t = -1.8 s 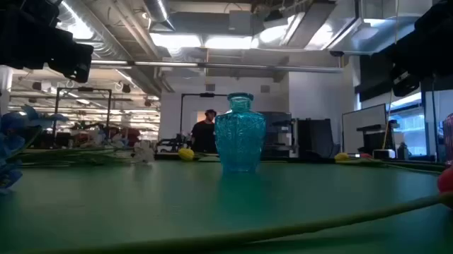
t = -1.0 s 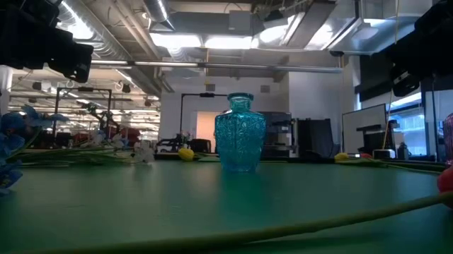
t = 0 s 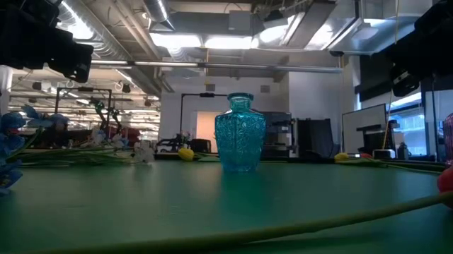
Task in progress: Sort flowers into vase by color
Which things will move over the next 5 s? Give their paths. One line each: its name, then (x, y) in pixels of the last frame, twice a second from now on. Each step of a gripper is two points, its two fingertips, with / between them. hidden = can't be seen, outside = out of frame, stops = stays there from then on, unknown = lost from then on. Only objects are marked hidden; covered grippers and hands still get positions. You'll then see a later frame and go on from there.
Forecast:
red tulip: (347, 220) (347, 220) (347, 220) (347, 220) (347, 220) (292, 208) (223, 193) (310, 200) stops
white flower bunch: hidden hidden hidden hidden hidden hidden (396, 88) (260, 18) (243, 25) (239, 32) (235, 37)
robot's right gripper: (386, 52)/(383, 55) outside outside outside outside outside outside outside outside outside (221, 10)/(227, 14)

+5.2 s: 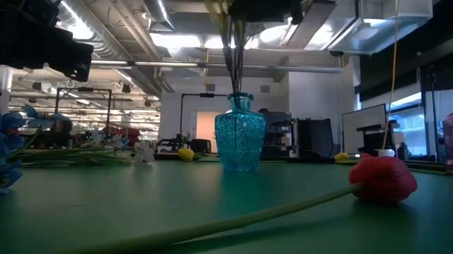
white flower bunch: (234, 39) (260, 39) (262, 39) (271, 35) stops
white flower bunch: (92, 154) (92, 154) (92, 154) (92, 154) (91, 154) (94, 154) (113, 147) hidden (230, 21) (232, 32) (235, 41)
robot's left gripper: (89, 48)/(69, 38) outside (121, 25)/(110, 7) (63, 87)/(66, 83) (69, 133)/(76, 133) (82, 161)/(91, 166) (135, 119)/(135, 119) outside outside outside (238, 28)/(241, 25)
robot's right gripper: (229, 11)/(238, 18) (261, 0)/(268, 11) (270, 1)/(276, 8) outside outside outside outside outside outside outside outside

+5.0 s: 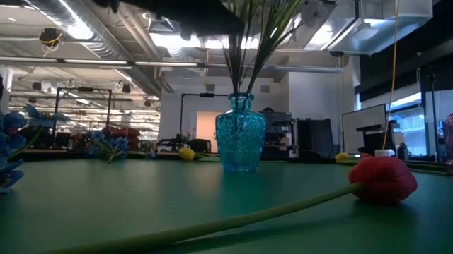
yellow tulip: (365, 162) (365, 162) (365, 162) (365, 162) (362, 162) (332, 124) (295, 78) (259, 32) (255, 35) (255, 44) (258, 42)
robot's left gripper: (238, 28)/(241, 25) (210, 2)/outside (140, 7)/outside (113, 78)/(102, 72) (124, 96)/(111, 88) (139, 75)/(128, 65) (159, 62)/(155, 50) (179, 75)/(179, 70) (158, 79)/(158, 77) (149, 98)/(153, 98) (150, 100)/(156, 99)
robot's right gripper: outside outside (327, 56)/(341, 55) (343, 135)/(359, 130) (343, 162)/(355, 159) (318, 135)/(320, 135) outside outside outside (243, 15)/(245, 18) outside/(261, 2)

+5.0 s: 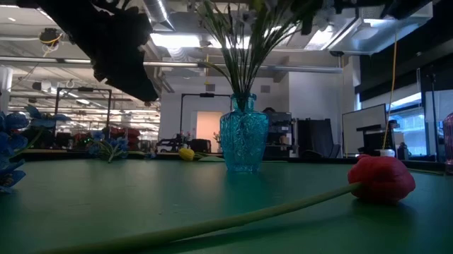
yellow tulip: (258, 42) (269, 34) (265, 37) (263, 40) (263, 41) (263, 41) (263, 41) (262, 41) stops
robot's left gripper: (150, 100)/(156, 99) (163, 108)/(170, 107) (173, 106)/(180, 104) (181, 113)/(187, 112) (188, 112)/(192, 111) (190, 111)/(194, 110) (194, 114)/(198, 113) (194, 116)/(197, 115) (196, 115)/(200, 114) (190, 122)/(194, 121) (175, 130)/(180, 129)
robot's right gripper: outside/(261, 2) outside (257, 7)/(264, 25) (266, 14)/(271, 25) (262, 30)/(265, 35) (278, 18)/(285, 29) (267, 24)/(272, 34) (267, 19)/(268, 25) (255, 4)/(261, 18) outside outside

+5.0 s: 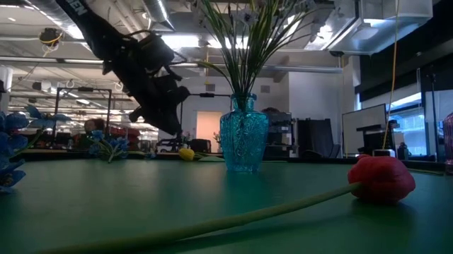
red tulip: (309, 202) (309, 202) (309, 202) (319, 203) (323, 204) stops
yellow tulip: (204, 157) (204, 157) (204, 157) (201, 158) (181, 137) (144, 82) (74, 44) (50, 35) (89, 29) (148, 52) (159, 56)
robot's left gripper: (175, 130)/(180, 129) (191, 128)/(199, 127) (198, 150)/(203, 149) (188, 161)/(189, 162) (170, 141)/(170, 141) (132, 79)/(132, 79) (33, 40)/(33, 40) outside (81, 28)/(81, 28) (146, 66)/(146, 65) (152, 58)/(152, 57)
robot's right gripper: outside outside outside outside outside outside outside outside outside outside (232, 87)/(229, 51)

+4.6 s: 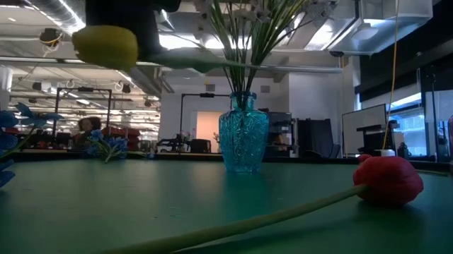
white flower bunch: (273, 34) (273, 34) (273, 34) (273, 34) (273, 34) (273, 34) (273, 34) (270, 34) (265, 35) (259, 35) (252, 35)
white flower bunch: (234, 40) (234, 40) (234, 40) (234, 40) (234, 40) (234, 40) (234, 40) (232, 40) (229, 40) (226, 41) (224, 41)
yellow tulip: (259, 42) (259, 42) (259, 42) (259, 42) (259, 42) (259, 42) (259, 42) (258, 45) (257, 49) (256, 53) (252, 55)
yellow tulip: (159, 56) (159, 56) (159, 56) hidden hidden hidden hidden hidden hidden (253, 39) (247, 42)
robot's left gripper: (153, 62)/(153, 62) (153, 58)/(153, 58) (158, 57)/(159, 54) outside outside outside outside (146, 8)/outside (147, 10)/outside (146, 11)/outside (144, 14)/(144, 2)
robot's right gripper: outside (229, 94)/(227, 60) (214, 80)/(214, 79) (212, 51)/(211, 49) outside outside outside outside outside outside (233, 8)/(234, 14)

